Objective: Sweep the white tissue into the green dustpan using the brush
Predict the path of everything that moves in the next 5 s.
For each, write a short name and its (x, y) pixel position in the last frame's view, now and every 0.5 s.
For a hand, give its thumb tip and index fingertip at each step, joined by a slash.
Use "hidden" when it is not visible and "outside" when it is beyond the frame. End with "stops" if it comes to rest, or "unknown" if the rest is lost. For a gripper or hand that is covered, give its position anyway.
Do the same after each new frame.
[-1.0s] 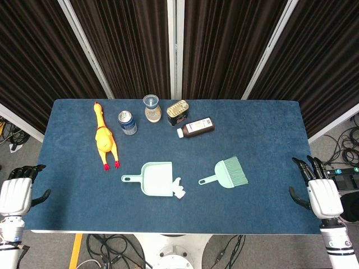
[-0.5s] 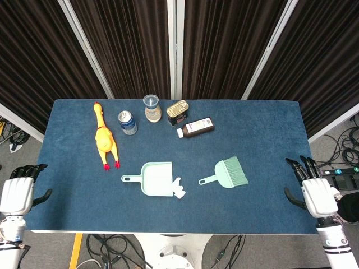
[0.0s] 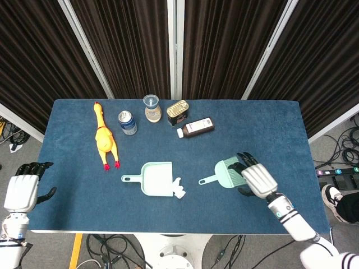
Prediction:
green hand brush: (227, 173) (227, 173) (227, 173) (228, 173) (229, 170) (238, 151) (242, 149) (245, 151) (245, 153) (235, 166) (211, 182)
green dustpan: (153, 179) (153, 179) (153, 179) (153, 179) (153, 179) (153, 179) (153, 179) (153, 179) (152, 177) (149, 181) (151, 187)
left robot hand: (56, 188)/(53, 164) (54, 191)/(52, 166) (54, 191)/(51, 166) (53, 192)/(50, 168) (61, 188)/(60, 163) (98, 185)/(102, 164) (121, 188)/(128, 166) (129, 186)/(134, 166) (129, 184)/(134, 166) (125, 187)/(131, 170) (126, 191)/(133, 175)
right robot hand: (238, 189)/(228, 167) (215, 185)/(204, 172) (210, 183)/(202, 173) (209, 183)/(201, 175) (212, 178)/(204, 169) (226, 161)/(220, 148) (231, 159)/(225, 145) (233, 160)/(228, 146) (234, 162)/(228, 148) (224, 171)/(220, 158) (200, 183)/(197, 171)

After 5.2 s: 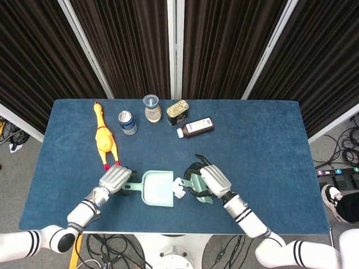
green hand brush: (199, 187) (185, 186) (171, 187) (159, 184) (182, 177) (179, 179) (173, 176) (208, 168) (224, 170) (222, 172) (222, 172)
green dustpan: (154, 188) (154, 188) (155, 188) (163, 190) (156, 182) (162, 184) (161, 182) (153, 179) stops
crumpled white tissue: (178, 188) (178, 188) hidden hidden (152, 182) (158, 184) hidden (149, 179) stops
left robot hand: (129, 192)/(136, 176) (128, 192)/(135, 176) (131, 194)/(137, 177) (138, 193)/(144, 177) (131, 188)/(136, 171) (138, 189)/(143, 172) (137, 187)/(142, 170) (128, 186)/(133, 169) (125, 182)/(130, 164) (97, 176)/(101, 157) (61, 173)/(62, 155)
right robot hand: (189, 188)/(186, 175) (175, 188)/(172, 177) (160, 189)/(159, 179) (150, 189)/(148, 178) (172, 179)/(170, 169) (168, 180)/(166, 170) (164, 179)/(162, 168) (198, 175)/(193, 163) (219, 176)/(210, 159) (249, 172)/(241, 147) (280, 175)/(278, 147)

